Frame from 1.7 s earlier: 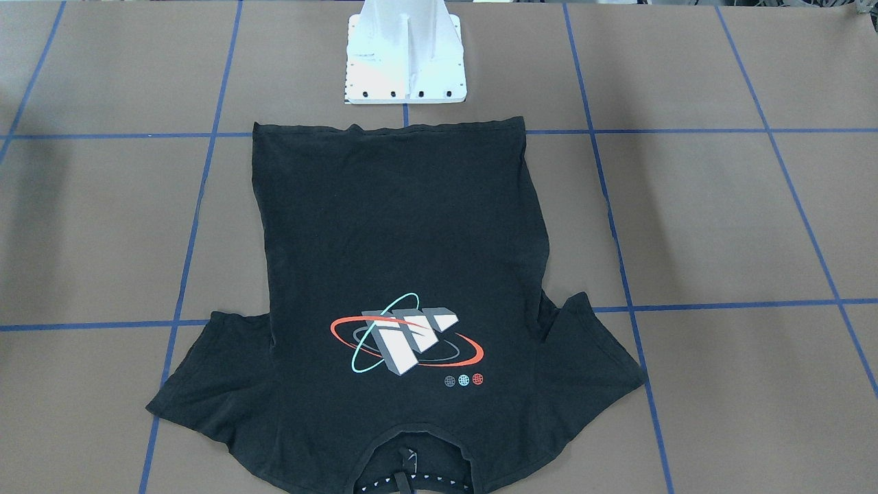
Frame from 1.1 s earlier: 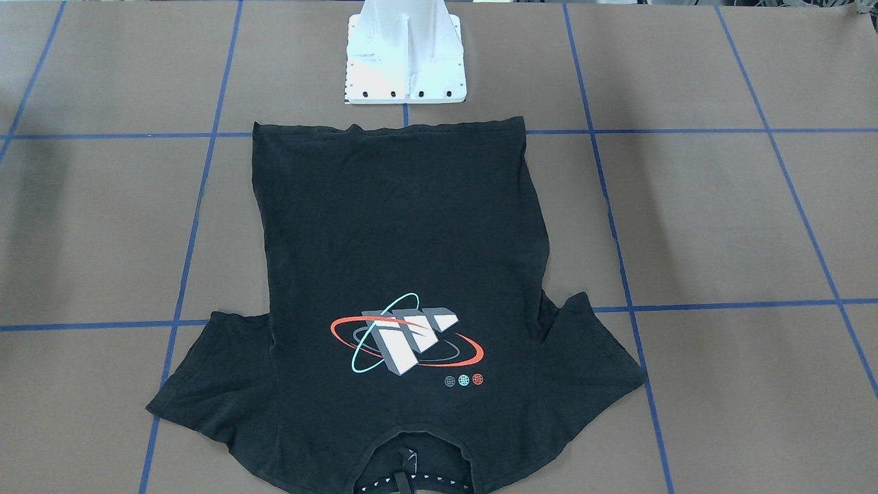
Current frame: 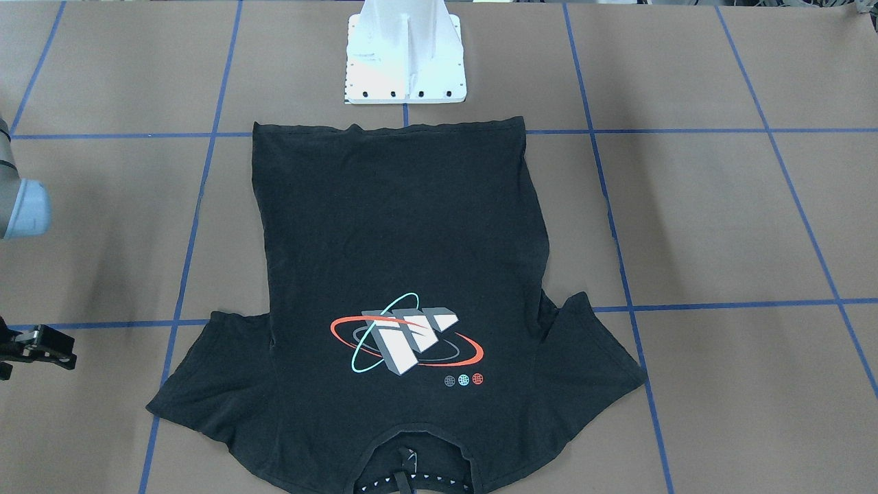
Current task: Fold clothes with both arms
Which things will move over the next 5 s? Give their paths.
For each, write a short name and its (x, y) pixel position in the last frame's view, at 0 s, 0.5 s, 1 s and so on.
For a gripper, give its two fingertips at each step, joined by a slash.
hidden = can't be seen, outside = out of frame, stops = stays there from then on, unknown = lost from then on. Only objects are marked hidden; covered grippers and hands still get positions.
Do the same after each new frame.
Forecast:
black T-shirt with logo: (399, 320) (399, 320) (399, 320) (399, 320) (399, 320) (400, 320) (401, 320) (407, 317) (413, 314) stops
robot's right gripper: (72, 361)/(11, 371) (127, 387)/(78, 396) (159, 398)/(120, 410) (165, 406)/(128, 417) (164, 408)/(132, 416) (158, 410)/(144, 414) (162, 410)/(162, 410) (229, 374)/(229, 374) (307, 347)/(307, 347) (338, 356)/(338, 356) (350, 370)/(350, 370)

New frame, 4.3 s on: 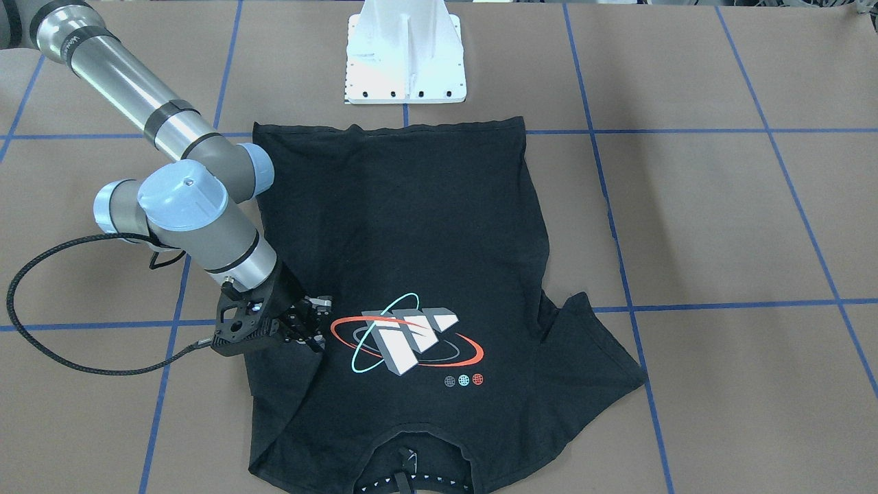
robot's left gripper: outside outside outside/(876, 168) outside/(833, 210) (768, 270)/(722, 255) (723, 323)/(678, 313) (699, 364)/(662, 361) (671, 372)/(641, 371) (656, 375)/(633, 374) stops
robot's right gripper: (325, 350)/(325, 350) (349, 365)/(348, 365) (356, 373)/(354, 373) (370, 338)/(335, 339) (324, 258)/(278, 266) (279, 226)/(234, 234) (267, 222)/(223, 229) (263, 224)/(218, 231) stops

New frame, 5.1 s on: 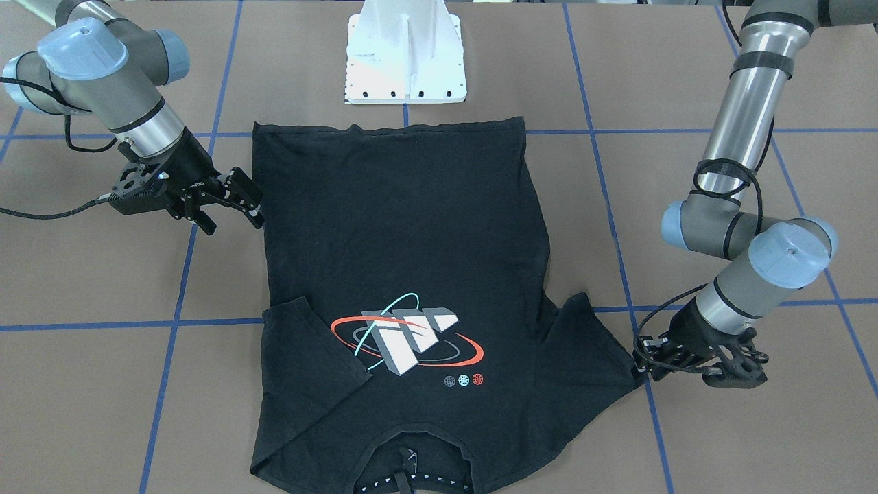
robot's left gripper: (651, 377)/(633, 375) (645, 376)/(633, 375) (633, 374)/(633, 374) (593, 362)/(593, 362) (520, 349)/(519, 349) (481, 343)/(481, 343) (473, 340)/(473, 340) (485, 327)/(463, 328) (509, 281)/(474, 279) (521, 262)/(487, 259) (523, 264)/(490, 260)
robot's right gripper: (260, 227)/(216, 233) (261, 227)/(216, 233) (261, 227)/(216, 233) (262, 227)/(217, 233) (262, 228)/(218, 233) (262, 228)/(218, 234) (263, 230)/(218, 235) (265, 231)/(222, 234) (262, 211)/(226, 206) (266, 153)/(236, 145) (273, 128)/(245, 121)

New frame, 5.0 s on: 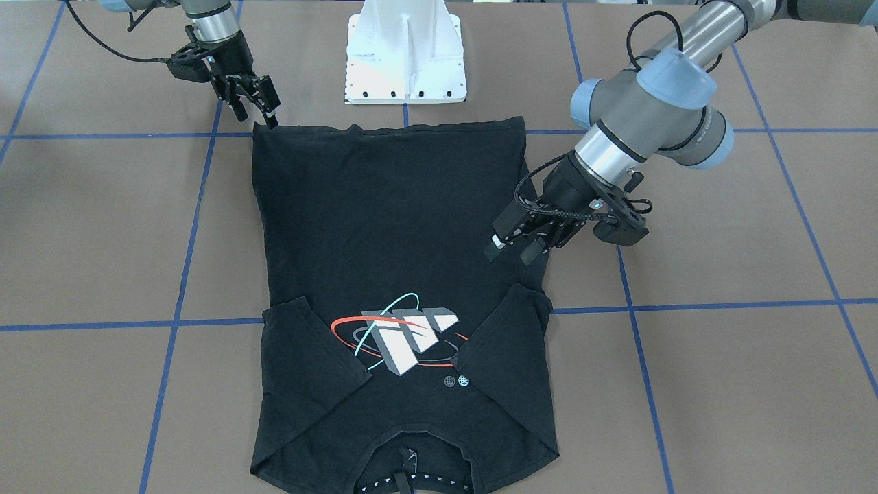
robot's left gripper: (523, 264)/(490, 260) (527, 267)/(494, 264) (531, 268)/(498, 266) (534, 269)/(502, 267) (535, 269)/(503, 267) (531, 259)/(500, 257) (539, 185)/(512, 187) (548, 134)/(522, 140) (539, 112)/(519, 123) (533, 118)/(516, 128) (531, 123)/(517, 131)
robot's right gripper: (273, 128)/(245, 121) (271, 129)/(247, 123) (267, 131)/(251, 126) (267, 130)/(253, 126) (264, 129)/(256, 127) (259, 126)/(258, 126) (261, 110)/(260, 110) stops

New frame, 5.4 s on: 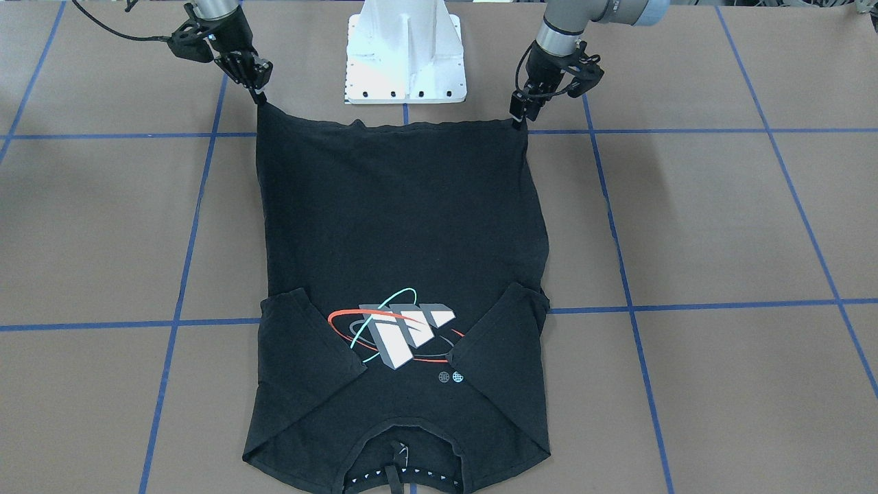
black T-shirt with logo: (401, 302) (401, 302) (401, 301) (401, 300) (401, 293) (403, 276) (404, 267) (405, 259) (404, 278) (402, 302) (403, 317)
robot's left gripper: (529, 121)/(515, 129) (526, 117)/(512, 125) (524, 118)/(514, 124) (517, 115)/(517, 115) (513, 92)/(512, 92) (507, 65)/(507, 65) (518, 56)/(518, 56) (534, 69)/(534, 69) (555, 130)/(555, 130) (577, 203)/(577, 203) (593, 240)/(593, 240)
robot's right gripper: (263, 104)/(263, 104) (264, 105)/(263, 104) (264, 104)/(263, 104) (264, 104)/(264, 104) (266, 99)/(265, 99) (266, 79)/(266, 79) (260, 76)/(259, 76) (237, 91)/(237, 91) (232, 124)/(231, 124) (218, 167)/(218, 167) (193, 215)/(192, 215)

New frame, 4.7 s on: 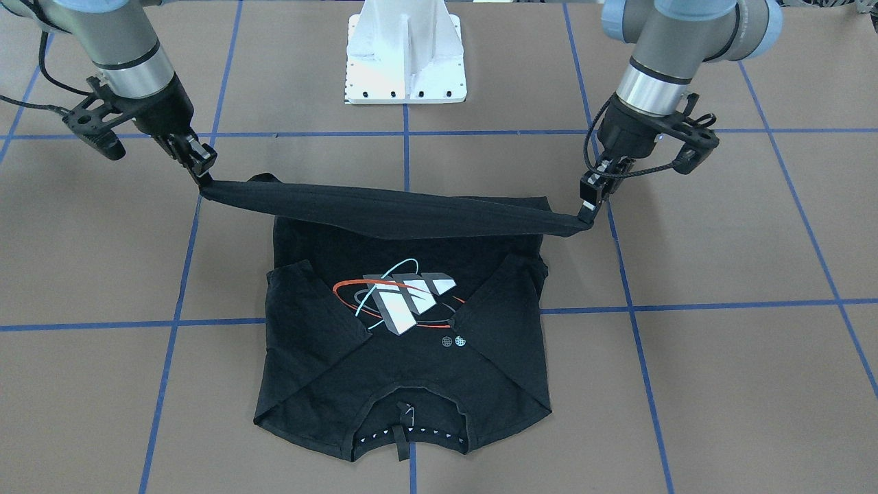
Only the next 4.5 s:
black T-shirt with logo: (402, 312) (404, 321) (406, 330) (407, 335) (415, 339) (428, 345) (432, 347) stops
robot's left gripper: (585, 221)/(585, 221) (596, 257)/(596, 257) (605, 296)/(605, 296) (602, 330)/(602, 331) (613, 350)/(613, 350) (624, 359)/(624, 359) (629, 361)/(629, 361) (632, 363)/(632, 363) (650, 370)/(646, 376) (653, 375)/(647, 388)
robot's right gripper: (206, 185)/(205, 184) (192, 238)/(192, 238) (190, 293)/(190, 292) (203, 329)/(202, 329) (223, 359)/(222, 359) (238, 379)/(237, 378) (245, 391)/(244, 391) (252, 397)/(250, 396) (274, 408)/(252, 393) (286, 343)/(262, 328)

